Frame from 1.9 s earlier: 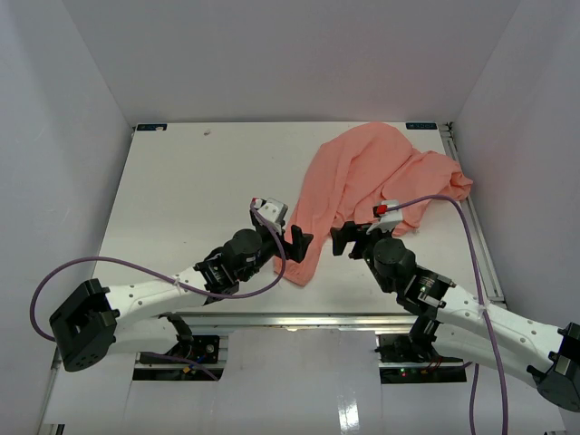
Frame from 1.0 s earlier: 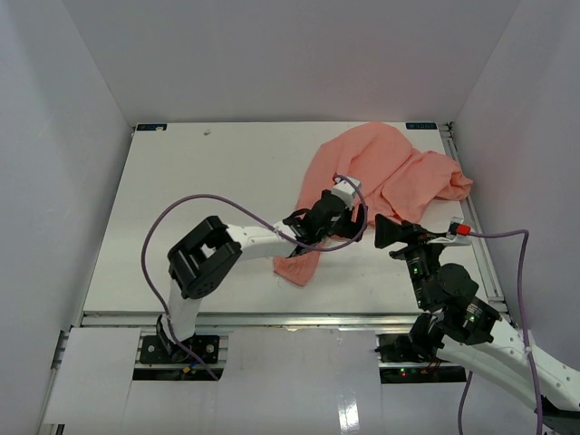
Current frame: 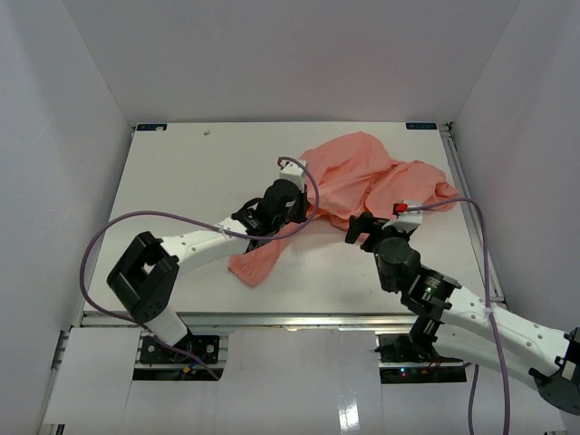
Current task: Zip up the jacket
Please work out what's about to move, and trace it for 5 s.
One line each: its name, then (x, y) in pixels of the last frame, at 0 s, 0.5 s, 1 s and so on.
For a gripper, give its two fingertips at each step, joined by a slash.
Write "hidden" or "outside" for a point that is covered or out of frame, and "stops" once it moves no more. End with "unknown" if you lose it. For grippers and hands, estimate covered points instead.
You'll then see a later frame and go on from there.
coral pink jacket: (343, 195) (332, 201) stops
robot's left gripper: (307, 204)/(307, 204) (256, 225)/(270, 225) (246, 228)/(265, 226) stops
robot's right gripper: (353, 215)/(383, 220) (366, 210)/(392, 219) (353, 203)/(377, 211) (343, 196)/(367, 203) (366, 208)/(380, 213) (388, 221)/(388, 221) (418, 233)/(428, 241) (402, 193)/(421, 201) (352, 212)/(377, 210) (365, 216)/(372, 215) (385, 226)/(385, 226)

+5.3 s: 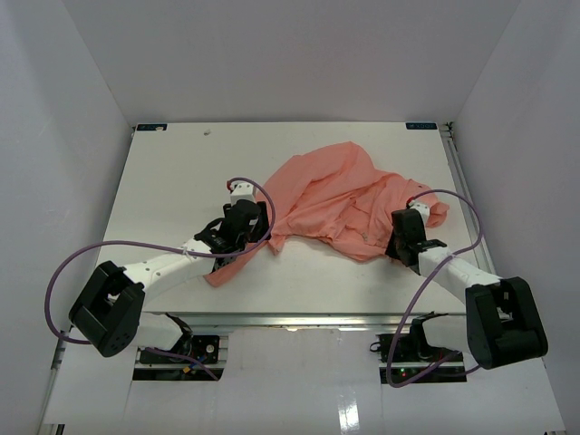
robot's right gripper: (392, 248)/(398, 250) (403, 213)/(414, 218) (368, 227)/(379, 228) (369, 240)/(380, 241) (374, 239)/(374, 239) (377, 230)/(377, 230) (369, 230)/(369, 230) (372, 234)/(379, 234) (374, 232)/(383, 233) (376, 230)/(376, 230) (375, 209)/(375, 209)

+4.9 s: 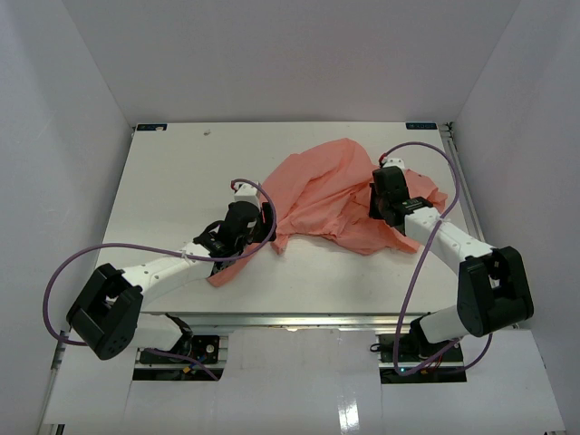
coral pink jacket: (332, 203) (333, 206) (333, 208) (333, 209) (333, 209) (333, 209) (333, 209) (333, 209) (329, 210) (318, 213) (318, 215)
robot's left gripper: (255, 223)/(274, 224) (262, 228)/(281, 229) (262, 227)/(281, 228) (262, 226)/(281, 228) (261, 225)/(280, 227) (261, 226)/(280, 228) (260, 227)/(279, 228) (260, 226)/(279, 228) (271, 227)/(289, 231) (293, 232)/(307, 238) (315, 231)/(325, 237)
robot's right gripper: (376, 209)/(376, 209) (358, 231)/(358, 231) (355, 249)/(361, 250) (369, 237)/(377, 238) (356, 236)/(365, 237) (356, 247)/(366, 248) (354, 250)/(363, 250) (359, 244)/(359, 244) (342, 233)/(342, 233) (339, 238)/(339, 238) (338, 239)/(338, 239)

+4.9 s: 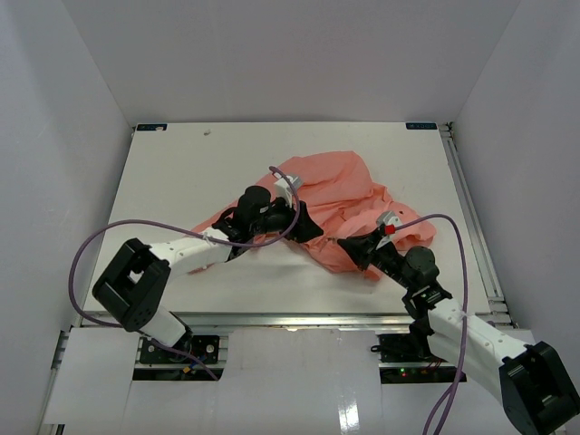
coral pink jacket: (318, 215) (316, 215) (315, 216) (316, 216) (318, 216) (319, 216) (319, 216) (319, 216) (318, 216) (313, 221) (309, 225)
robot's left gripper: (311, 225)/(323, 232) (335, 255)/(335, 255) (325, 258)/(333, 267) (314, 243)/(327, 253) (303, 231)/(317, 239) (305, 232)/(317, 241) (302, 237)/(312, 245) (311, 245)/(311, 245) (311, 219)/(311, 219) (320, 231)/(320, 231) (323, 226)/(323, 226)
robot's right gripper: (338, 239)/(338, 239) (338, 238)/(338, 238) (340, 237)/(340, 237) (341, 235)/(341, 235) (345, 233)/(345, 233) (348, 233)/(348, 233) (349, 232)/(349, 232) (349, 233)/(349, 233) (343, 236)/(343, 236) (341, 239)/(341, 239) (338, 241)/(338, 241)

